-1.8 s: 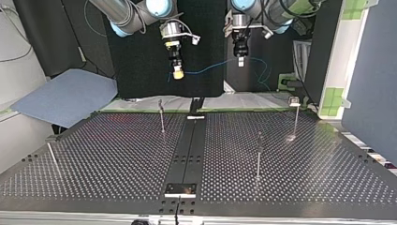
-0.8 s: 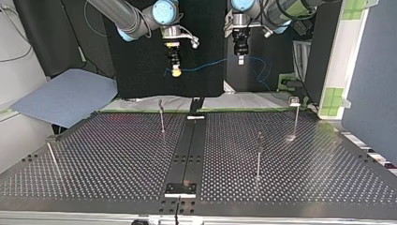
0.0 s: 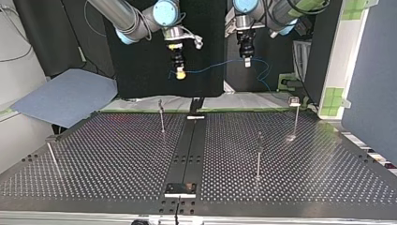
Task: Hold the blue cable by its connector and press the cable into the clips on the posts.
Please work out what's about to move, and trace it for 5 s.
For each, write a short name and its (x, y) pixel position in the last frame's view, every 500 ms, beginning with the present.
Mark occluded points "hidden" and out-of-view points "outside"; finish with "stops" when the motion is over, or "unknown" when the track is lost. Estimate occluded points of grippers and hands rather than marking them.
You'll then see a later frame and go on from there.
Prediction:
blue cable: (237, 61) (243, 68) (246, 76) (248, 85) (249, 93) (249, 100) (250, 103) (251, 109) (253, 112) (253, 120) (254, 126)
robot's left gripper: (248, 66) (250, 74) (259, 79) (265, 88) (264, 103) (270, 104) (277, 103) (279, 112) (282, 119) (278, 123) (277, 134)
robot's right gripper: (181, 73) (192, 82) (193, 92) (193, 98) (194, 103) (195, 111) (195, 117) (191, 124) (195, 124) (194, 130) (194, 133)

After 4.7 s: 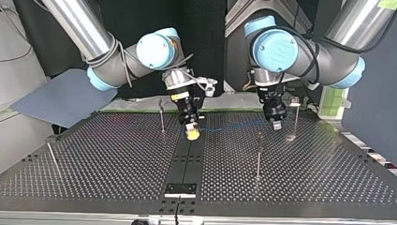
blue cable: (253, 122) (255, 128) (259, 131) (261, 132) (261, 133) (260, 133) (259, 137) (258, 140) (257, 140) (258, 138) (259, 137)
robot's left gripper: (278, 128) (277, 134) (278, 137) (282, 143) (282, 151) (287, 157) (287, 161) (288, 162) (287, 160) (284, 152) (284, 140)
robot's right gripper: (194, 131) (195, 136) (200, 135) (199, 137) (197, 140) (191, 146) (181, 155) (181, 156) (181, 155) (184, 153) (188, 150)

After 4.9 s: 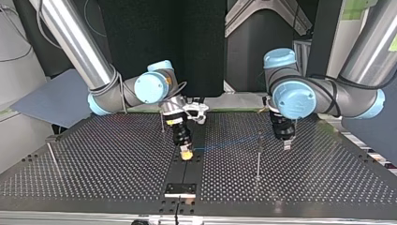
robot's left gripper: (285, 143) (278, 129) (267, 130) (268, 129) (271, 128) (261, 132) (252, 135) (247, 143) (242, 147) (238, 154) (242, 154)

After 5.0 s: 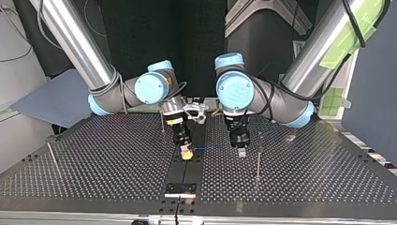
blue cable: (260, 137) (260, 137) (260, 137) (260, 137) (260, 137) (258, 136) (254, 135) (250, 133) (247, 131) (243, 127) (239, 123)
robot's left gripper: (242, 154) (242, 153) (243, 153) (241, 155) (240, 154) (236, 151) (225, 136) (221, 129) (217, 119) (210, 111) (202, 103)
robot's right gripper: (188, 151) (187, 151) (187, 151) (188, 150) (188, 150) (184, 146) (174, 136) (169, 124) (165, 113) (156, 103) (155, 93)

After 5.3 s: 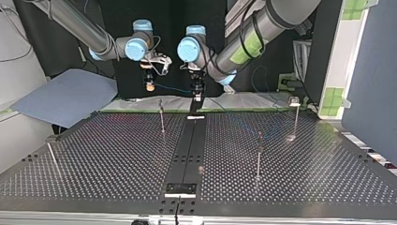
blue cable: (237, 120) (235, 120) (233, 120) (231, 121) (231, 121) (229, 121) (228, 121) (227, 122) stops
robot's left gripper: (199, 100) (194, 97) (191, 96) (180, 99) (180, 98) (178, 98) (172, 101) (169, 103) (171, 103) (172, 106) (168, 110)
robot's right gripper: (152, 85) (143, 89) (140, 93) (139, 95) (137, 97) (133, 99) (133, 101) (129, 103) (129, 104) (131, 105) (130, 107)

